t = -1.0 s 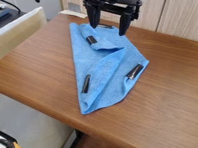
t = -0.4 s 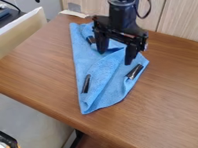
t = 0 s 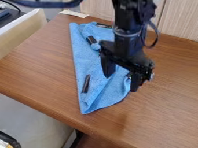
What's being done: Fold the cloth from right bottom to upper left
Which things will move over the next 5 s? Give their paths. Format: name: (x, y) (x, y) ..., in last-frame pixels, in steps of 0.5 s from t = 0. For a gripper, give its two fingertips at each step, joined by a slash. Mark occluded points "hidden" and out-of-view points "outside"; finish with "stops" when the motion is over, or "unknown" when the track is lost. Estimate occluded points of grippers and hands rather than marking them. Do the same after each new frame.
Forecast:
blue cloth with black tape: (105, 66) (105, 66) (106, 67) (107, 68) (108, 59) (107, 47) (105, 44) (102, 45) stops
black robot gripper: (107, 78)/(133, 92) (113, 90)/(130, 100) (118, 99)/(124, 103) (123, 96)/(127, 100) (128, 67)/(133, 69) (115, 32)/(119, 33) (96, 28)/(101, 29) (89, 37)/(93, 38) (87, 42)/(91, 43) (81, 41)/(94, 43) (78, 36)/(98, 39)

